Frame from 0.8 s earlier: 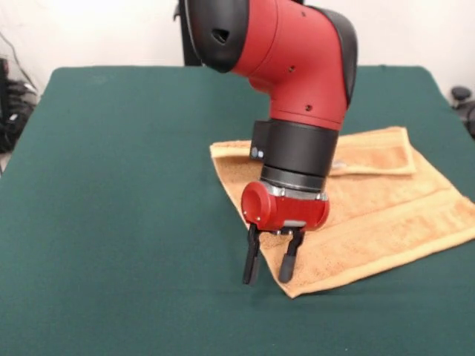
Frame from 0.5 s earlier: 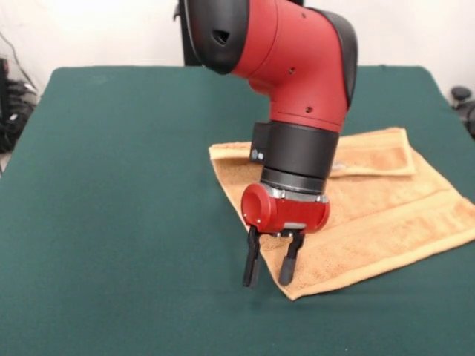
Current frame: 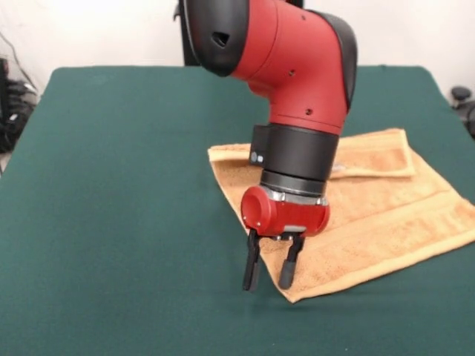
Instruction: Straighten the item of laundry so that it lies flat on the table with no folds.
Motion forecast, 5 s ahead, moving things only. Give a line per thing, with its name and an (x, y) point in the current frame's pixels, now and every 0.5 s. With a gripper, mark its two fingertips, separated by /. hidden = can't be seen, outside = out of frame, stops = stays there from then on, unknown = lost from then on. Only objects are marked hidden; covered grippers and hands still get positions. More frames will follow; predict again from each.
orange towel: (344, 207) (344, 210) (344, 211) (344, 211) (344, 211) (345, 210) (347, 209) (350, 207) (353, 203) (353, 201) (349, 203)
gripper: (282, 289)/(255, 289) (262, 309)/(234, 311) (252, 324)/(221, 327) (252, 318)/(216, 319) (277, 240)/(246, 240) (290, 207)/(261, 207) (316, 197)/(288, 197) (333, 194)/(306, 193) (344, 187)/(317, 186) (338, 176)/(311, 176) (302, 175)/(276, 174)

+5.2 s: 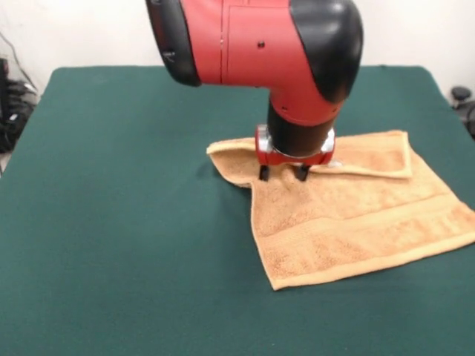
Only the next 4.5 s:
orange towel: (346, 205) (344, 205) (344, 205) (345, 202) (350, 197) (356, 189) (362, 178) (368, 168) (370, 163) (374, 152)
gripper: (296, 182)/(270, 181) (294, 176)/(267, 175) (293, 173)/(267, 170) (303, 163)/(279, 160) (321, 151)/(299, 147) (339, 137)/(318, 133) (365, 117)/(344, 113) (376, 109)/(356, 104) (385, 99)/(364, 94) (390, 69)/(369, 66)

